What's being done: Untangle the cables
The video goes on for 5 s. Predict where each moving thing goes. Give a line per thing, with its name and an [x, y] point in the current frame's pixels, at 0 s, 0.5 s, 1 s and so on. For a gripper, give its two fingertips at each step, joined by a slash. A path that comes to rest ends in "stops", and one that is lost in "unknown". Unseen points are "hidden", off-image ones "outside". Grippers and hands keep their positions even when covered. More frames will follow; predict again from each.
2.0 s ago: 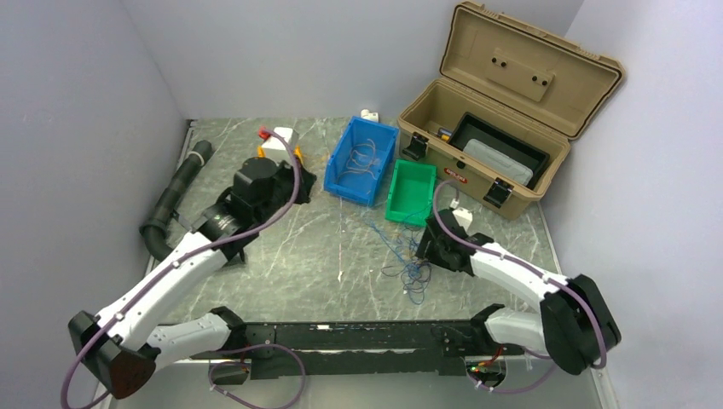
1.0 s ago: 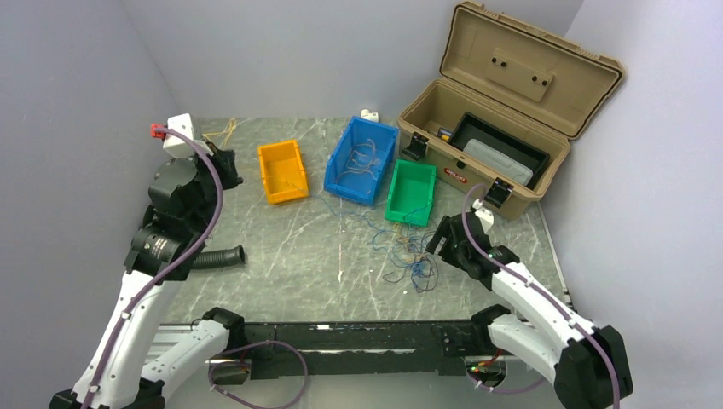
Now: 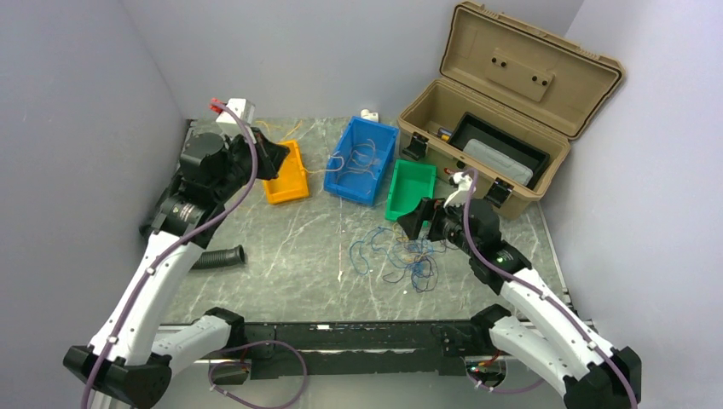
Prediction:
thin orange cable: [303, 153] [326, 120] [348, 109] [368, 113] [367, 140] [364, 149] [362, 158] stops
robot's left gripper: [288, 148]/[288, 148] [312, 116]/[312, 116] [340, 105]/[340, 105] [359, 104]/[359, 104] [352, 136]/[352, 136] [358, 147]/[358, 147] [346, 143]/[368, 140] [336, 134]/[368, 135] [330, 177]/[357, 184] [321, 204]/[343, 208] [330, 204]/[338, 206]
robot's right gripper: [399, 218]/[425, 215] [413, 215]/[440, 214] [421, 213]/[449, 213] [422, 213]/[451, 214] [423, 213]/[453, 214] [423, 213]/[453, 214] [424, 213]/[454, 214] [420, 222]/[451, 226] [418, 234]/[447, 239] stops

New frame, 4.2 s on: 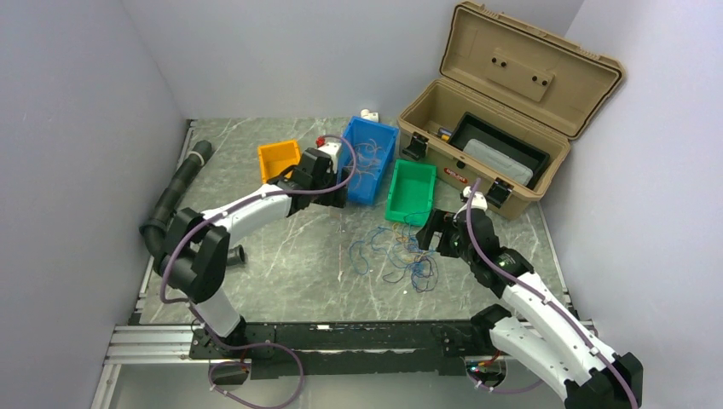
tangled blue cable: [398, 259] [398, 259] [398, 259] [398, 259] [398, 259] [398, 259] [395, 260] [391, 261] [387, 262] stops
thin purple cable: [420, 269] [420, 269] [420, 269] [420, 269] [420, 269] [420, 269] [415, 269] [407, 269] [399, 270] [391, 270] [390, 270]
thin black cable: [413, 267] [413, 267] [413, 267] [413, 267] [413, 267] [413, 267] [409, 267] [402, 268] [394, 268] [387, 269] [386, 269]
robot's left gripper: [322, 194]/[346, 199] [323, 206]/[343, 211] [333, 205]/[333, 205] [338, 181]/[338, 181] [344, 160]/[358, 164] [331, 158]/[360, 169] [343, 226]/[367, 237] [325, 214]/[350, 220] [326, 200]/[342, 204] [330, 203]/[330, 203] [336, 172]/[336, 172]
robot's right gripper: [418, 234]/[448, 239] [418, 235]/[448, 240] [418, 236]/[447, 241] [415, 236]/[445, 241] [416, 235]/[445, 240] [414, 243]/[444, 248] [397, 264]/[415, 265] [394, 261]/[396, 261] [403, 265]/[404, 265] stops

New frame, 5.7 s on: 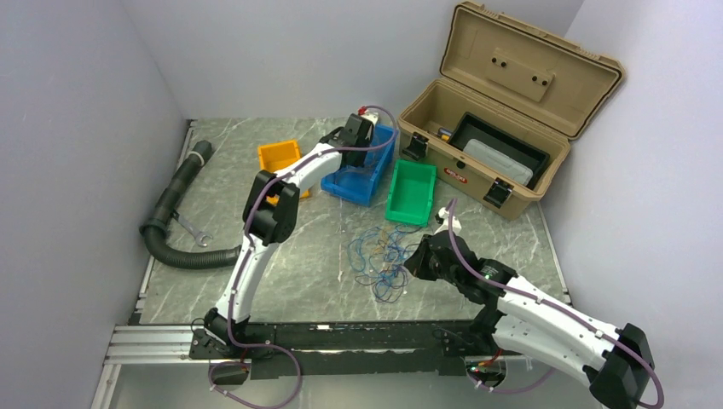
robot's left gripper: [356, 160]/[356, 160] [354, 169]/[358, 170] [351, 146]/[363, 150] [332, 155]/[350, 161] [335, 182]/[351, 187] [346, 200]/[351, 202] [350, 185]/[350, 185] [365, 165]/[365, 165] [365, 180]/[366, 180] [361, 166]/[366, 168] [363, 165]/[363, 165]

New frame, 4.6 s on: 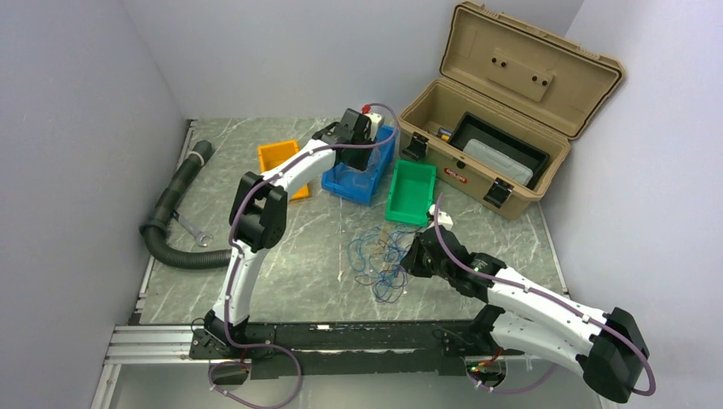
tangled blue cable: [382, 263] [382, 263] [382, 263] [382, 263] [382, 264] [380, 265] [378, 267] [376, 268] [374, 270] [367, 271] [368, 267]
thin purple cable: [390, 270] [390, 270] [390, 270] [390, 270] [389, 270] [387, 273] [385, 276] [383, 278] [381, 281] [371, 275] [373, 271]
thin black cable: [386, 269] [386, 269] [386, 269] [386, 269] [386, 269] [384, 272] [381, 275] [379, 277] [376, 280] [379, 275] [381, 272]
robot's left gripper: [360, 164]/[366, 167] [362, 165]/[362, 165] [365, 156]/[365, 156] [357, 152]/[357, 152] [354, 157]/[362, 156] [351, 149]/[361, 149] [335, 169]/[357, 174] [329, 239]/[354, 253] [314, 225]/[341, 242] [314, 239]/[338, 258] [333, 243]/[353, 265]
robot's right gripper: [401, 262]/[404, 262] [401, 261]/[404, 261] [401, 261]/[404, 261] [401, 260]/[403, 260] [401, 260]/[403, 260] [401, 260]/[403, 260] [394, 259]/[413, 261] [396, 247]/[417, 252] [377, 264]/[380, 264] [347, 245]/[375, 247] [402, 234]/[427, 244]

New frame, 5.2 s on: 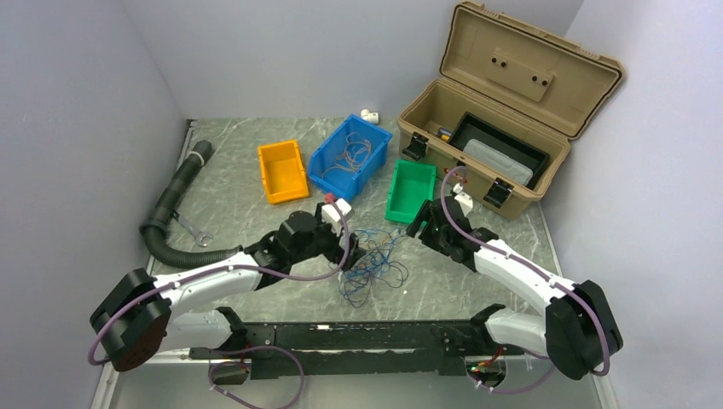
tangled blue cable: [368, 267] [368, 267] [369, 267] [375, 261] [380, 250] [384, 238] [393, 242] [403, 247] [412, 249] [421, 245] [430, 241]
thin purple cable: [374, 270] [375, 269] [376, 268] [383, 261] [399, 246] [420, 230] [426, 229] [431, 229] [438, 224] [447, 211] [456, 198]
thin black cable: [381, 272] [381, 272] [381, 272] [387, 268] [391, 257] [391, 243] [400, 246] [409, 250] [418, 250] [428, 246] [438, 241]
robot's left gripper: [344, 230]/[365, 251] [354, 231]/[372, 252] [360, 234]/[375, 253] [369, 244]/[372, 247] [359, 241]/[359, 241] [325, 227]/[325, 227] [306, 220]/[306, 220] [327, 221]/[342, 230] [360, 221]/[380, 241] [393, 212]/[411, 232] [419, 222]/[434, 241]
robot's right gripper: [408, 229]/[431, 241] [412, 225]/[424, 235] [414, 229]/[415, 230] [424, 213]/[424, 213] [459, 191]/[459, 191] [513, 193]/[513, 193] [539, 203]/[539, 203] [473, 167]/[474, 167] [467, 134]/[467, 135] [467, 132]/[467, 132] [471, 124]/[472, 124]

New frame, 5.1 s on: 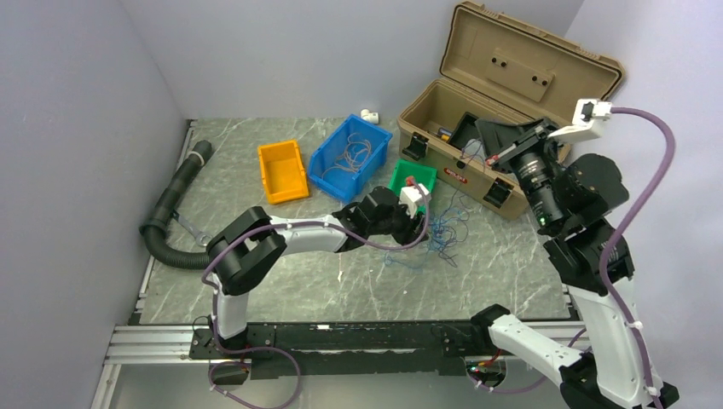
tangled blue cable: [433, 240] [392, 255] [339, 256] stops
thin purple cable: [459, 194] [527, 194] [486, 250] [468, 219] [449, 187] [438, 184] [426, 181] [418, 186] [412, 194] [408, 199] [408, 199]
thin black cable: [441, 240] [409, 247] [356, 244] stops
robot's left gripper: [420, 228]/[428, 237] [379, 242]/[379, 242] [321, 251]/[321, 251] [314, 253]/[314, 253] stops
robot's right gripper: [481, 119]/[482, 119] [552, 141]/[552, 142] [496, 209]/[497, 209] [466, 181]/[466, 182] [447, 131]/[447, 131] [433, 118]/[433, 118] [426, 111]/[426, 111] [422, 131]/[423, 131] [411, 151]/[411, 151] [414, 181]/[414, 181] [413, 196]/[414, 197]

